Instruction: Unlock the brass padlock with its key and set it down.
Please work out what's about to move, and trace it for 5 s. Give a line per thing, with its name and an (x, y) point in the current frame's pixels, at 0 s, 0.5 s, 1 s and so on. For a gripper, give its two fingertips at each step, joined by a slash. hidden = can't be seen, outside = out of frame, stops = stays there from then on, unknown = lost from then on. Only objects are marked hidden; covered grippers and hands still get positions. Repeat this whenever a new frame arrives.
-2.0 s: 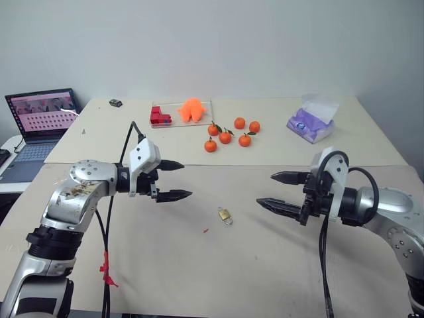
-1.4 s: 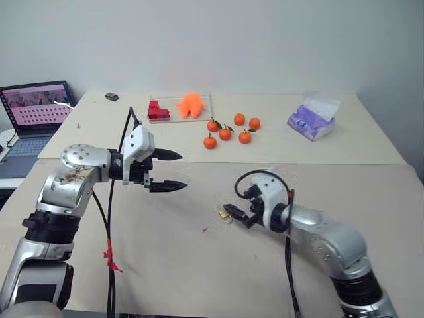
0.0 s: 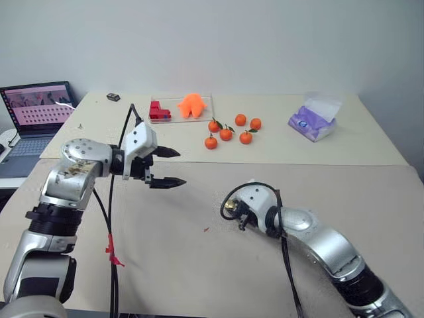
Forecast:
brass padlock: (232, 207) (226, 222) (232, 180) (229, 175) (233, 175) (235, 173) (237, 174) (239, 176) (240, 176) (238, 182) (236, 172)
small silver key: (226, 201) (214, 222) (220, 178) (217, 174) (222, 173) (223, 172) (225, 173) (228, 174) (229, 175) (227, 181) (223, 171)
left gripper: (181, 155)/(187, 182) (187, 162)/(193, 189) (199, 154)/(210, 168) (213, 162)/(219, 168) (219, 166)/(225, 172) (222, 168)/(225, 170) (226, 170)/(228, 172) (230, 171)/(231, 173) (231, 172)/(232, 174) (226, 177)/(229, 178) (217, 176)/(220, 176)
right gripper: (235, 202)/(228, 209) (223, 215)/(221, 227) (229, 173)/(227, 185) (227, 168)/(223, 182) (231, 168)/(227, 182) (233, 166)/(229, 180) (235, 168)/(231, 181) (239, 169)/(234, 183) (239, 170)/(235, 183) (236, 176)/(233, 189) (233, 165)/(230, 179)

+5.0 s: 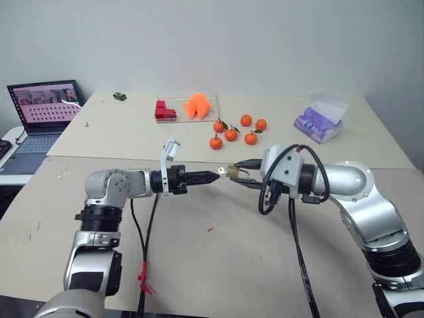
brass padlock: (236, 172) (239, 174) (245, 178) (242, 175) (237, 181) (237, 181) (237, 180) (237, 179) (236, 180) (237, 180) (241, 184)
small silver key: (223, 171) (226, 172) (233, 176) (231, 173) (225, 179) hidden hidden hidden hidden hidden hidden
left gripper: (217, 176)/(220, 176) (220, 170)/(223, 170) (222, 169)/(225, 169) (234, 176)/(238, 176) (235, 178)/(241, 176) (236, 179)/(240, 178) (235, 179)/(239, 178) (235, 178)/(238, 178) (233, 179)/(237, 178) (234, 180)/(237, 179) (238, 183)/(242, 182)
right gripper: (233, 165)/(230, 179) (237, 167)/(233, 181) (242, 171)/(239, 184) (239, 168)/(236, 182) (235, 174)/(231, 187) (234, 174)/(231, 187) (234, 173)/(231, 186) (234, 171)/(231, 185) (244, 160)/(233, 195) (252, 177)/(250, 180) (249, 176)/(247, 178)

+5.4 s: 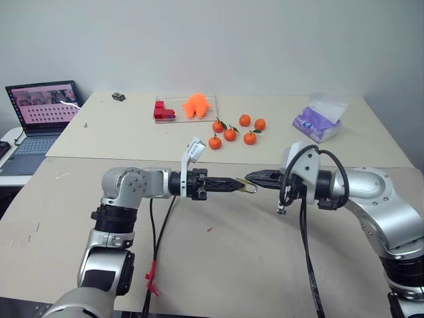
brass padlock: (244, 186) (243, 184) (242, 182) (243, 180) (243, 182) (238, 186) (233, 190) (232, 204) (238, 219) (234, 223) (235, 224)
left gripper: (242, 185)/(245, 185) (240, 183)/(243, 183) (239, 180)/(243, 180) (240, 179)/(243, 178) (240, 180)/(243, 180) (235, 184)/(239, 184) (231, 188)/(234, 188) (231, 201)/(235, 201) (237, 216)/(241, 215) (209, 213)/(214, 213) (189, 190)/(196, 203)
right gripper: (246, 176)/(244, 178) (249, 177)/(247, 180) (252, 181)/(250, 183) (254, 182)/(252, 184) (259, 177)/(256, 181) (260, 180)/(257, 190) (261, 182)/(257, 199) (260, 169)/(251, 196) (259, 160)/(246, 190) (261, 158)/(248, 187) (264, 168)/(254, 198)

